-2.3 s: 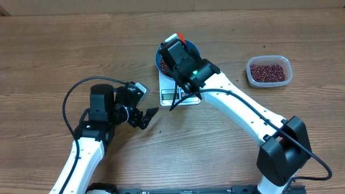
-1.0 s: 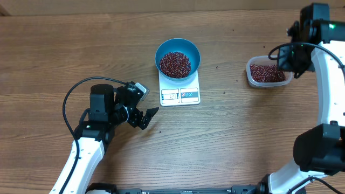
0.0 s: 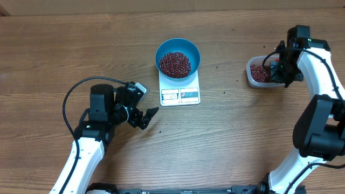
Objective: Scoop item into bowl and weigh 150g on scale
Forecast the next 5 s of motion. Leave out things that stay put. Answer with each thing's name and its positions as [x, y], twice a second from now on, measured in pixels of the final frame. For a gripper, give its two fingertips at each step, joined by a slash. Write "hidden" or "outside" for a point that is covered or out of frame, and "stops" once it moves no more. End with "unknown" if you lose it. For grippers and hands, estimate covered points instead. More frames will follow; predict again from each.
red measuring scoop: [277, 64] [272, 67] [267, 69] [263, 70] [262, 70] [272, 69] [277, 66] [257, 56] [215, 47] [182, 46] [181, 50]
robot's right gripper: [277, 82]/[277, 82] [269, 82]/[269, 82] [262, 84]/[262, 84] [257, 85]/[257, 85] [257, 82]/[257, 82] [271, 80]/[271, 80] [280, 79]/[280, 79] [259, 71]/[259, 71] [210, 60]/[210, 60] [185, 61]/[185, 61] [184, 64]/[184, 64]

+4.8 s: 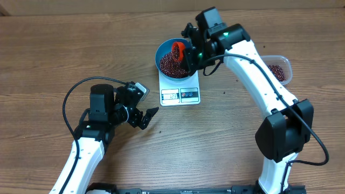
red measuring scoop: [180, 53] [183, 45] [183, 46] [183, 46] [184, 45] hidden hidden hidden [277, 61] [270, 65] [267, 67]
robot's right gripper: [183, 66]/[183, 66] [188, 63]/[188, 63] [189, 63]/[189, 63] [189, 63]/[189, 63] [192, 60]/[192, 60] [191, 59]/[191, 59] [197, 55]/[197, 55] [274, 53]/[274, 53] [275, 76]/[275, 76] [270, 81]/[270, 81] [266, 80]/[266, 80]

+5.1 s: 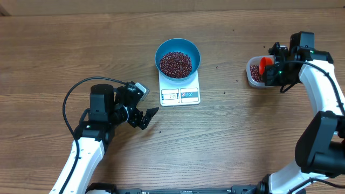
red measuring scoop: [266, 67] [264, 68] [261, 69] [259, 70] [245, 66] [228, 60] [212, 54] hidden hidden hidden hidden
robot's right gripper: [266, 81]/[266, 81] [264, 82]/[264, 82] [257, 86]/[257, 86] [255, 86]/[255, 86] [271, 84]/[271, 84] [262, 73]/[262, 73] [215, 70]/[215, 70] [188, 66]/[188, 66] [195, 58]/[195, 58] [213, 47]/[213, 47] [278, 50]/[278, 50]

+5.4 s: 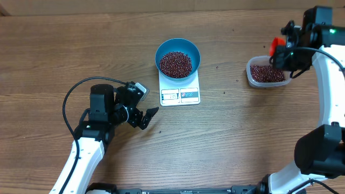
red measuring scoop: [278, 48] [270, 63] [266, 67] [265, 68] [264, 69] [262, 70] [259, 70] [244, 66] [226, 60] [207, 55] [186, 56]
robot's right gripper: [275, 66]/[275, 66] [267, 80]/[267, 80] [264, 82]/[264, 82] [263, 82]/[263, 82] [261, 84]/[261, 84] [257, 83]/[257, 83] [257, 84]/[257, 84] [267, 82]/[267, 82] [264, 75]/[264, 75] [215, 68]/[215, 68] [192, 70]/[192, 70]

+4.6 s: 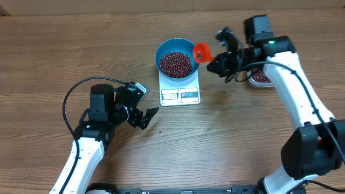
red measuring scoop: [204, 54] [185, 55] [183, 51] [186, 48] [186, 47] [187, 46] stops
robot's right gripper: [208, 68]/[208, 68] [189, 69]/[189, 69] [189, 66]/[189, 66] [192, 62]/[192, 62] [195, 61]/[195, 61] [196, 60]/[196, 60] [197, 59]/[197, 59] [197, 59]/[197, 59] [195, 61]/[195, 61] [195, 61]/[195, 61] [196, 58]/[196, 58]

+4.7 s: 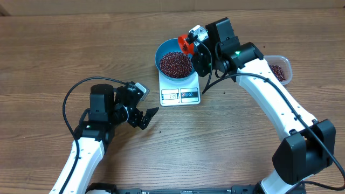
red measuring scoop: [187, 45] [186, 43] [185, 40] [184, 39] [185, 42] [190, 41] [193, 39] [215, 25] [280, 48] hidden hidden
robot's right gripper: [195, 60]/[195, 60] [196, 57]/[196, 57] [195, 54]/[195, 54] [195, 53]/[195, 53] [193, 56]/[193, 56] [198, 55]/[198, 55] [199, 55]/[199, 55] [221, 42]/[221, 42] [276, 64]/[276, 64] [277, 78]/[277, 78] [273, 77]/[273, 77]

